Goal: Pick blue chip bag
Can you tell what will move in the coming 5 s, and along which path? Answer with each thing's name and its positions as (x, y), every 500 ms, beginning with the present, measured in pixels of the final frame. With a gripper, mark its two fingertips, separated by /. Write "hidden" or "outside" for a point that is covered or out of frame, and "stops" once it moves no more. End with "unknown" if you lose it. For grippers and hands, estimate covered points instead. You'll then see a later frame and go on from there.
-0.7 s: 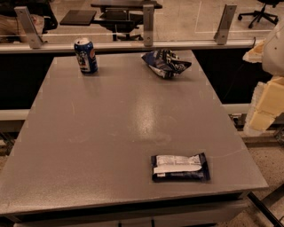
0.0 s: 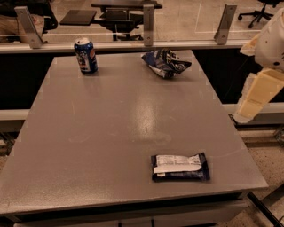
robot gripper with yellow fingers: (241, 120)/(242, 51) (226, 105)/(231, 51) (211, 90)/(221, 51) (197, 78)/(209, 51) (186, 74)/(197, 49) (176, 71)/(186, 49) (167, 73)/(177, 50) (159, 75)/(168, 52) (154, 76)/(162, 54) (154, 73)/(160, 61) (157, 66)/(161, 57)

